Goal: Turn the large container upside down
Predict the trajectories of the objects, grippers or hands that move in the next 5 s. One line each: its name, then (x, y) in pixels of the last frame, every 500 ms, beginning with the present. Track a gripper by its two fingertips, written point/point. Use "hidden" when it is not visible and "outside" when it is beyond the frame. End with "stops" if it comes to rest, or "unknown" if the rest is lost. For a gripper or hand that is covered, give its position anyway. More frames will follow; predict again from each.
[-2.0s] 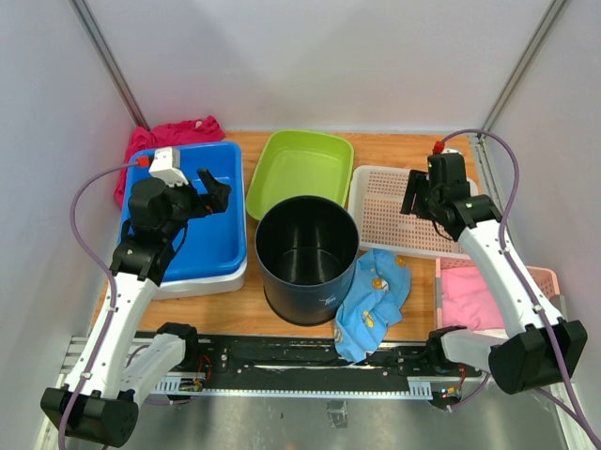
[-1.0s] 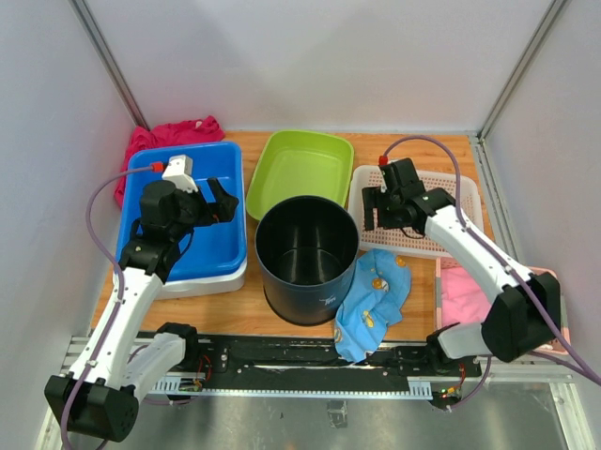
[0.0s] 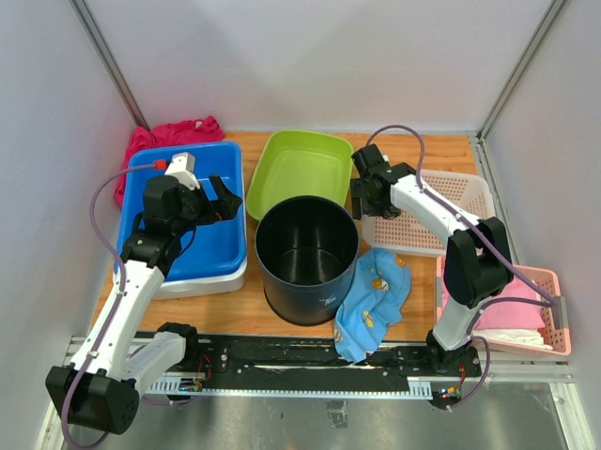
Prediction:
white perforated basket: (428, 212) (427, 202) (394, 144) (410, 130) (425, 154) (417, 170) (398, 177) (397, 177) (398, 176) (413, 174) (430, 174)
robot's right gripper: (362, 217)/(386, 216) (362, 205)/(366, 205) (380, 127)/(385, 128) (422, 104)/(423, 107) (459, 147)/(459, 151) (459, 182)/(460, 186) (449, 210)/(459, 226) (377, 153)/(403, 152) (367, 175)/(391, 163) (405, 168)/(432, 173) (400, 158)/(427, 164)

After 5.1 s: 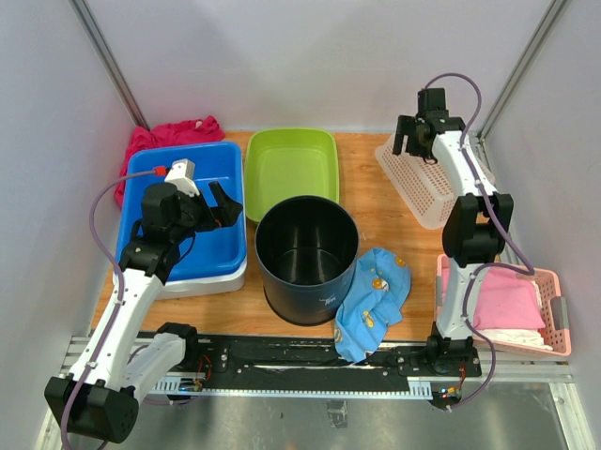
white perforated basket: (433, 174) (439, 172) (462, 172) stops
dark cylindrical bin: (306, 259) (306, 259) (306, 259) (306, 259) (306, 259) (314, 257) (331, 254) (352, 235) (352, 235) (354, 232) (359, 215)
light blue patterned cloth: (372, 303) (372, 303) (372, 303) (372, 303) (372, 303) (376, 303) (385, 304) stops
robot's left gripper: (212, 209)/(241, 205) (212, 210)/(241, 205) (213, 211)/(241, 206) (212, 213)/(241, 207) (206, 191)/(237, 186) (210, 182)/(241, 178) (212, 186)/(242, 183) stops
robot's right gripper: (398, 154)/(426, 158) (396, 148)/(424, 140) (433, 146)/(460, 146) (421, 141)/(450, 147) (390, 186)/(419, 190) (348, 216)/(375, 205) (373, 220)/(374, 219) (380, 190)/(412, 186) (319, 241)/(337, 213) (326, 248)/(326, 247) (348, 205)/(349, 204)

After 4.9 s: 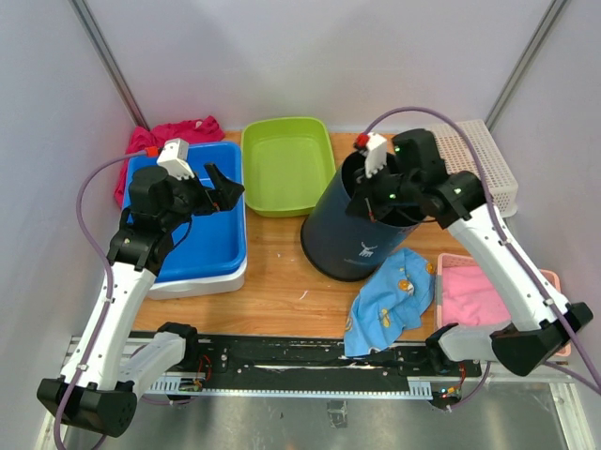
dark cylindrical bin: (362, 216) (333, 214) (334, 217) (334, 228) (337, 230) (324, 222) (324, 205) (347, 203) (353, 205) (356, 210) (359, 214)
robot's left gripper: (214, 190)/(243, 186) (221, 187)/(248, 183) (228, 187)/(253, 183) (257, 212)/(278, 209) (288, 223)/(290, 223) (287, 200)/(287, 199) (310, 187)/(311, 187) (356, 185)/(357, 186) (371, 190)/(388, 201) (362, 176)/(387, 193) (339, 167)/(370, 184)
robot's right gripper: (345, 211)/(346, 211) (346, 181)/(346, 182) (368, 180)/(369, 181) (366, 191)/(371, 202) (366, 197)/(372, 207) (368, 200)/(376, 210) (375, 207)/(386, 218) (402, 209)/(419, 220) (417, 202)/(439, 213) (417, 205)/(439, 214) (405, 197)/(408, 198)

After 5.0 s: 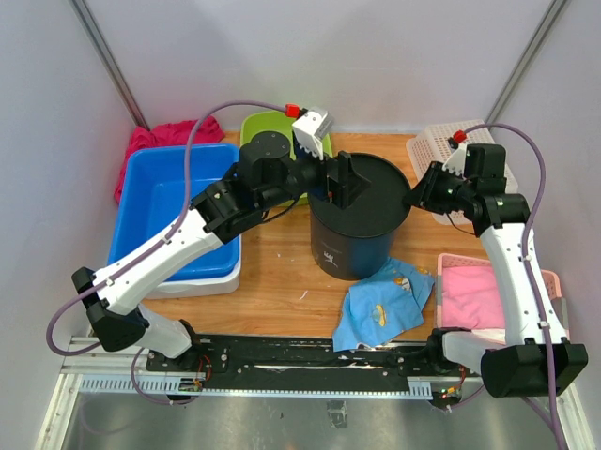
dark cylindrical bin: (359, 215) (373, 193) (392, 150) (396, 125) stops
green plastic tub: (286, 157) (286, 157) (286, 157) (286, 157) (286, 157) (287, 158) (289, 167) (297, 195) (325, 212) (338, 216) (348, 209)
blue plastic tub: (177, 214) (177, 214) (177, 214) (177, 214) (177, 214) (177, 214) (174, 216) (163, 223) stops
large white tub: (177, 225) (177, 225) (177, 225) (177, 225) (177, 225) (177, 225) (175, 227) (166, 234) stops
robot's left gripper: (339, 164)/(370, 182) (331, 173)/(362, 189) (309, 172)/(343, 187) (303, 182)/(337, 196) (294, 184)/(326, 196) (307, 175)/(336, 186) (328, 196)/(331, 197) (338, 178)/(338, 179) (343, 187)/(344, 187) (322, 173)/(322, 173) (302, 177)/(302, 177)
robot's right gripper: (404, 198)/(409, 199) (421, 175)/(422, 176) (443, 138)/(444, 139) (442, 112)/(443, 113) (442, 109)/(459, 128) (435, 199)/(457, 215) (439, 224)/(462, 238) (444, 214)/(468, 227) (445, 213)/(468, 227) (447, 213)/(470, 227) (449, 215)/(473, 229)

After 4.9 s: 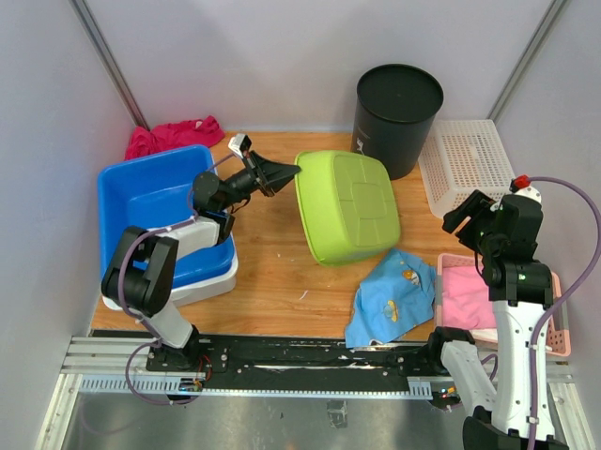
green plastic tub: (347, 207) (357, 218) (353, 218) (349, 221) (366, 219) (374, 218) stops
robot's left gripper: (301, 171)/(301, 170) (305, 189)/(306, 178) (286, 181)/(304, 166) (262, 198)/(289, 190) (315, 216)/(337, 211) (298, 179)/(326, 182) (204, 178)/(238, 172) (215, 196)/(245, 190) (222, 191)/(250, 185) (224, 191)/(251, 184) (213, 184)/(243, 177)
robot's right gripper: (449, 215)/(472, 229) (450, 215)/(473, 229) (444, 216)/(468, 229) (430, 224)/(453, 235) (427, 224)/(450, 234) (427, 223)/(450, 234) (425, 214)/(447, 225) (424, 208)/(443, 220) (426, 199)/(445, 211) stops

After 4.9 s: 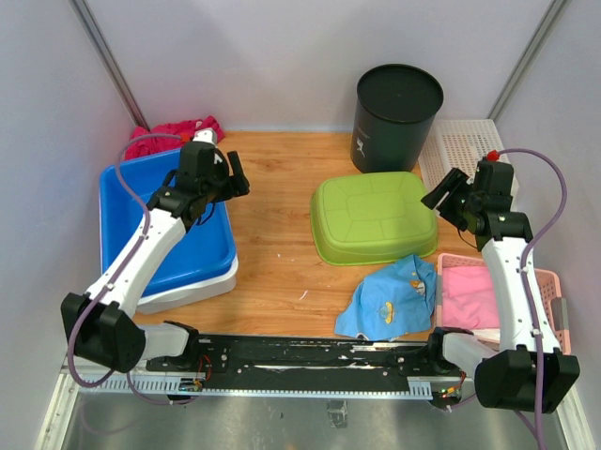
blue plastic tub: (165, 223) (165, 223) (163, 217) (159, 209) (162, 206) (172, 211) (172, 212) (184, 195) (208, 157) (259, 125) (286, 136)
large white tub: (166, 234) (166, 234) (167, 229) (167, 221) (169, 219) (173, 222) stops
robot's left gripper: (219, 188)/(246, 182) (214, 204)/(239, 197) (215, 204)/(220, 203) (212, 185)/(218, 184) (218, 197)/(223, 197) (225, 204)/(239, 203) (229, 207)/(238, 207) (222, 191)/(228, 191) (207, 135)/(214, 134) (250, 109)/(255, 108) (285, 122)/(286, 119)

